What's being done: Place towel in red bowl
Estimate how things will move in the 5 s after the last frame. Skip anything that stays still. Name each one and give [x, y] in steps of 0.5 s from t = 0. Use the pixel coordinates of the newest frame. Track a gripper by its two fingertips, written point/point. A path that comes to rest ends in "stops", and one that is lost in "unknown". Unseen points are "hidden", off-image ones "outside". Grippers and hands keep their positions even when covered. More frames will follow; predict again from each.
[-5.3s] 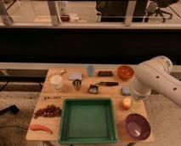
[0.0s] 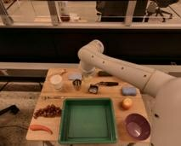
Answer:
robot's right gripper: [86, 85]/[78, 68] [77, 82]/[69, 68] [75, 75]/[72, 71] [72, 71]/[71, 69] [74, 76]/[69, 66] [76, 78]/[69, 64] [76, 77]/[69, 63] [77, 76]/[69, 63] [78, 74]/[70, 61] [78, 74]/[70, 61] [77, 75]/[70, 62]

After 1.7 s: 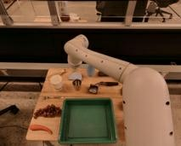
robot's right gripper: [73, 73]/[71, 68] [75, 78]/[69, 65] [76, 78]/[69, 64] [76, 77]/[69, 63] [77, 75]/[69, 62] [78, 74]/[70, 61] [78, 74]/[71, 61] [77, 76]/[70, 64] [77, 79]/[71, 66] [77, 80]/[71, 67] [77, 80]/[71, 68]

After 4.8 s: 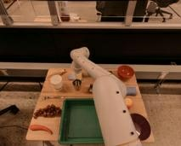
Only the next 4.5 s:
light blue folded towel: [75, 76] [75, 76] [75, 76] [75, 76] [75, 76] [75, 76] [74, 74] [74, 72] [75, 67] [76, 62]
robot's right gripper: [77, 80]/[71, 68] [79, 80]/[72, 68] [81, 81]/[75, 68] [79, 80]/[73, 69] [78, 81]/[72, 70] [77, 79]/[74, 73] [76, 77]/[75, 75] [75, 72]/[75, 71] [74, 64]/[74, 63] [82, 60]/[82, 59]

